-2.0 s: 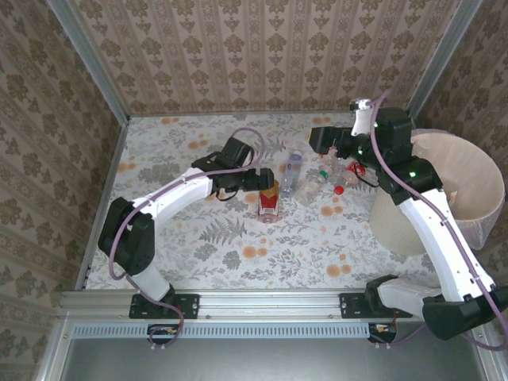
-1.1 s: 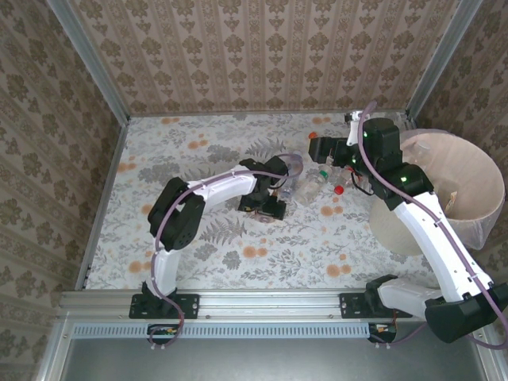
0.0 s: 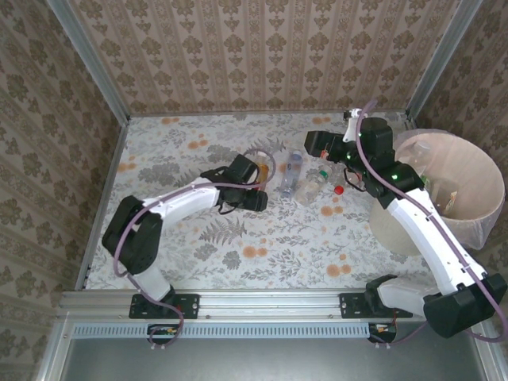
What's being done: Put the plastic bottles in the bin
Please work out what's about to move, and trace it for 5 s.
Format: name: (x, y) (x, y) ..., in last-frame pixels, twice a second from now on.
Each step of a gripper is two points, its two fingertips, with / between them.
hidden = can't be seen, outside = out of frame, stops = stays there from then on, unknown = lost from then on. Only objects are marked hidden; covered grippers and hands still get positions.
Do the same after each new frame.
amber tea bottle with red and gold label: (259, 179) (263, 172) (268, 165) (271, 161) (270, 160) (303, 149) (356, 142) (398, 149) (422, 173) (436, 187) hidden
robot's left gripper: (245, 201)/(261, 204) (258, 181)/(272, 186) (265, 181)/(277, 188) (269, 180)/(278, 187) (269, 179)/(278, 186) (248, 165)/(264, 172) (210, 172)/(233, 166) (204, 176)/(228, 167) (205, 178)/(228, 168) stops
robot's right gripper: (310, 136)/(337, 140) (279, 142)/(301, 146) (262, 139)/(278, 146) (257, 137)/(270, 144) (259, 141)/(269, 144) (291, 128)/(306, 131) (342, 121)/(363, 123) (424, 112)/(452, 118) (442, 144)/(469, 152) (427, 147)/(463, 160) (385, 128)/(422, 137)

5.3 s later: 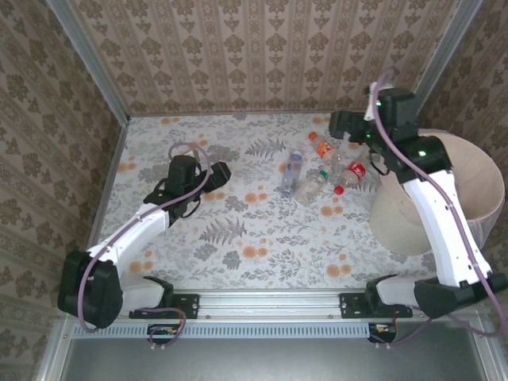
cola bottle with red label and cap: (352, 174) (352, 174) (353, 173) (354, 171) (352, 170) (341, 140) (367, 116) (428, 132) (470, 147) hidden (434, 179)
robot's left gripper: (202, 181)/(225, 170) (195, 185)/(217, 173) (192, 189)/(213, 176) (191, 189)/(212, 176) (191, 190)/(212, 176) (195, 192)/(216, 178) (200, 189)/(220, 176) (205, 185)/(224, 172) (210, 182)/(230, 170) (216, 178)/(235, 165) (218, 178)/(237, 165)
robot's right gripper: (338, 119)/(373, 121) (310, 137)/(340, 138) (340, 155)/(360, 162) (347, 170)/(363, 181) (343, 171)/(356, 180) (330, 151)/(345, 157) (349, 132)/(366, 135) (420, 147)/(441, 156) (433, 177)/(460, 188) (426, 164)/(461, 181) (399, 133)/(435, 145)

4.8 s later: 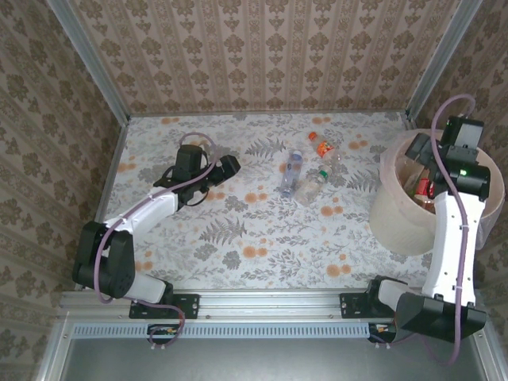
clear bottle with green neck label: (312, 186) (312, 186) (312, 186) (312, 186) (314, 185) (319, 185) (324, 175) (330, 151) (351, 129) (426, 134) (466, 157)
robot's left gripper: (217, 178)/(236, 165) (220, 175)/(239, 163) (218, 177)/(238, 165) (218, 179)/(238, 167) (217, 181)/(237, 169) (217, 182)/(237, 169) (217, 183)/(238, 170) (219, 183)/(239, 170) (220, 184)/(240, 171) (221, 180)/(241, 167) (227, 177)/(247, 164)
robot's right gripper: (422, 147)/(455, 164) (349, 128)/(384, 131) (310, 154)/(339, 159) (299, 171)/(325, 179) (307, 185)/(328, 193) (309, 189)/(327, 195) (312, 185)/(326, 187) (315, 167)/(331, 169) (340, 133)/(359, 134) (412, 139)/(435, 143) (460, 167)/(483, 173)

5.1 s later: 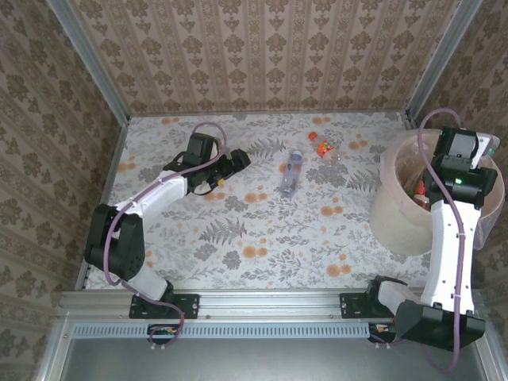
clear bottle with green neck label: (473, 162) hidden hidden hidden hidden (464, 208) stops
bottle with orange label and cap: (325, 150) (325, 150) (325, 150) (325, 150) (325, 150) (325, 150) (323, 149) (322, 144) (326, 135) (339, 127) (391, 124)
robot's left gripper: (227, 176)/(247, 163) (233, 176)/(254, 164) (234, 176)/(254, 164) (232, 179)/(252, 167) (229, 182)/(250, 171) (224, 183)/(245, 172) (221, 182)/(242, 170) (219, 184)/(240, 172) (222, 183)/(243, 171) (234, 180)/(254, 170) (253, 172)/(276, 166)
robot's right gripper: (462, 173)/(485, 179) (460, 181)/(495, 190) (442, 162)/(482, 175) (369, 127)/(406, 134) (318, 137)/(347, 139) (308, 147)/(334, 147) (309, 149)/(333, 146) (316, 159)/(330, 157) (318, 147)/(332, 146) (319, 131)/(335, 131) (355, 127)/(373, 128)

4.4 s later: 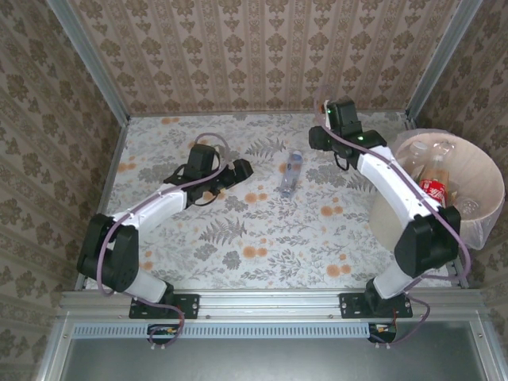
bottle with orange label and cap: (329, 128) (380, 125) (411, 123) hidden hidden hidden hidden (462, 182) stops
clear bluish water bottle: (291, 174) (291, 174) (291, 174) (291, 174) (291, 174) (291, 174) (291, 174) (289, 174) (285, 173) (280, 172) (283, 158)
robot's left gripper: (230, 182)/(250, 171) (251, 173)/(274, 166) (259, 172)/(283, 169) (263, 174)/(288, 172) (262, 175)/(287, 173) (264, 178)/(288, 177) (267, 178)/(292, 180) (273, 182)/(299, 185) (279, 188)/(296, 192) (268, 189)/(280, 191) (272, 162)/(280, 165)
robot's right gripper: (316, 135)/(331, 134) (342, 126)/(359, 126) (419, 129)/(439, 134) (460, 156)/(481, 165) (462, 174)/(495, 187) (453, 164)/(494, 182) (392, 132)/(429, 143) (338, 135)/(370, 139) (330, 139)/(362, 143) (332, 133)/(363, 140) (300, 127)/(323, 131)

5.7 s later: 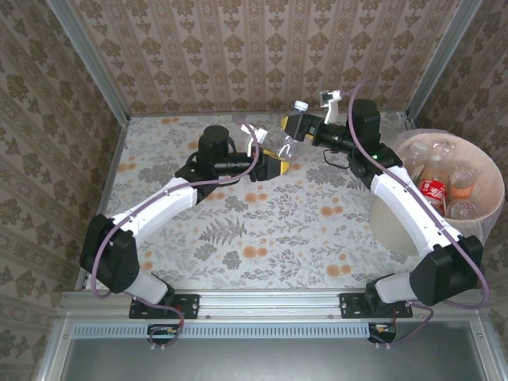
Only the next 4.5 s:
clear bluish water bottle: (287, 138) (309, 133) (362, 118) (435, 154) (461, 181) (462, 187) hidden hidden (462, 190) (462, 190)
robot's left gripper: (283, 160)/(288, 165) (285, 161)/(290, 166) (261, 151)/(279, 154) (249, 154)/(270, 152) (252, 151)/(273, 148) (254, 153)/(275, 150) (253, 153)/(275, 150) (248, 156)/(270, 153) (197, 151)/(224, 145) (131, 171)/(161, 157)
robot's right gripper: (282, 122)/(297, 125) (284, 122)/(293, 124) (357, 100)/(373, 104) (445, 128)/(468, 135) (480, 163)/(504, 173) (472, 175)/(506, 190) (445, 180)/(474, 194) (436, 152)/(470, 165) (338, 130)/(368, 130) (305, 162)/(331, 157)

